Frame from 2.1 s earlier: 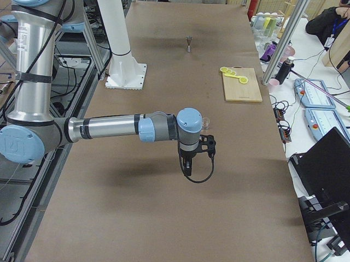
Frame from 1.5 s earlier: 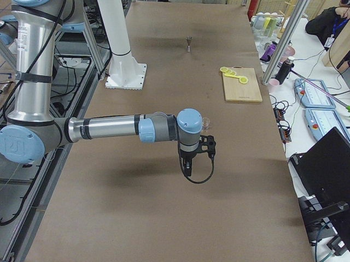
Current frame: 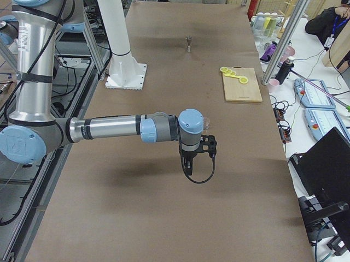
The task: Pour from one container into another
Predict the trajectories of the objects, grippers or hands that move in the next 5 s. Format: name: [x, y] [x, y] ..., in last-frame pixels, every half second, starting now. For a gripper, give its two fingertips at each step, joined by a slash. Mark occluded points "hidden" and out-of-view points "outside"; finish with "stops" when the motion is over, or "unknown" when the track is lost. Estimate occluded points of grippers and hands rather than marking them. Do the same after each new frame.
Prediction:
robot's right gripper: [187, 154]/[188, 172] [187, 155]/[188, 173] [187, 155]/[188, 173] [187, 155]/[188, 173] [187, 155]/[188, 173] [187, 156]/[187, 174] [187, 156]/[187, 174] [189, 156]/[190, 175] [208, 152]/[212, 170] [220, 136]/[229, 152] [217, 127]/[229, 140]

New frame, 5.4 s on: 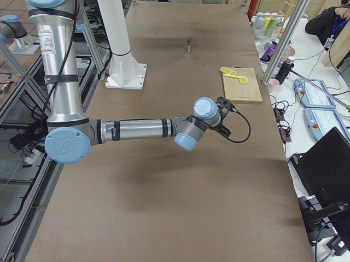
robot's left gripper: outside outside outside outside outside outside outside outside outside/[182, 3] [189, 5]/[182, 12] [186, 12]/[180, 18]
robot's right gripper: [212, 123]/[225, 133] [204, 122]/[218, 131] [194, 124]/[209, 130] [191, 127]/[206, 131] [194, 130]/[210, 133] [198, 129]/[213, 132] [199, 127]/[214, 129] [199, 124]/[214, 126] stops

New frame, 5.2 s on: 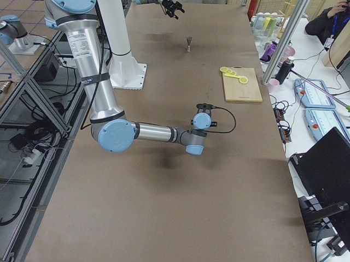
robot's left gripper: [185, 13]/[179, 19] [181, 17]/[176, 22] [177, 22]/[171, 27] [175, 27]/[170, 32] [176, 30]/[172, 35] [178, 36]/[176, 41] [182, 38]/[181, 44] [189, 39]/[189, 45] [192, 40]/[192, 46] [192, 42]/[193, 47] [193, 44]/[193, 46]
robot's right gripper: [198, 124]/[212, 125] [198, 123]/[212, 125] [199, 124]/[212, 125] [201, 124]/[210, 125] [202, 123]/[210, 124] [206, 121]/[213, 122] [208, 115]/[216, 115] [211, 105]/[218, 106] [209, 96]/[217, 97] [208, 89]/[215, 89] [206, 88]/[214, 88]

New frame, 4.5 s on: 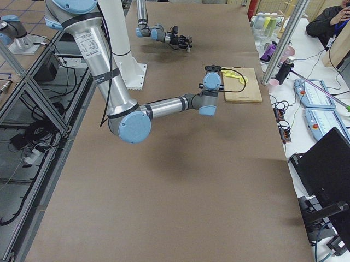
steel jigger: [189, 44] [189, 43] [190, 42] [192, 44] [195, 44] hidden hidden hidden hidden [205, 57] [204, 58]
robot's left gripper: [192, 42]/[193, 47] [193, 44]/[193, 46] [194, 43]/[193, 45] [196, 45]/[196, 47] [201, 46]/[200, 48] [207, 44]/[206, 46] [208, 44]/[207, 46] [209, 53]/[208, 55] [209, 57]/[208, 59] stops
robot's right gripper: [208, 88]/[215, 89] [206, 88]/[213, 88] [205, 85]/[213, 85] [205, 79]/[212, 79] [201, 68]/[209, 68] [197, 63]/[205, 62] [195, 61]/[203, 61] [194, 58]/[202, 58] [197, 57]/[205, 56] [205, 58]/[212, 57] [206, 58]/[214, 57]

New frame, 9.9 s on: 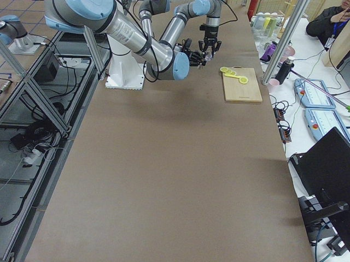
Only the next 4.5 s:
small clear glass cup: [208, 56] [209, 55] [209, 54] [210, 53] [211, 57] [213, 62] [213, 66] [212, 71] hidden hidden
steel jigger: [202, 61] [201, 61] [201, 61] [201, 61] hidden hidden hidden hidden hidden [203, 22]
robot's left gripper: [207, 63]/[206, 65] [206, 63]/[206, 65] [206, 63]/[206, 65] [206, 63]/[206, 65] [206, 63]/[206, 65] [208, 60]/[207, 62] [214, 47]/[214, 49] [219, 38]/[218, 40] [213, 31]/[213, 33] [209, 26]/[208, 28]
robot's right gripper: [205, 59]/[211, 59] [204, 59]/[211, 59] [205, 58]/[212, 58] [206, 58]/[212, 57] [210, 56]/[217, 55] [209, 63]/[217, 61] [208, 72]/[216, 70] [208, 76]/[216, 75] [207, 84]/[214, 84] [205, 98]/[212, 97]

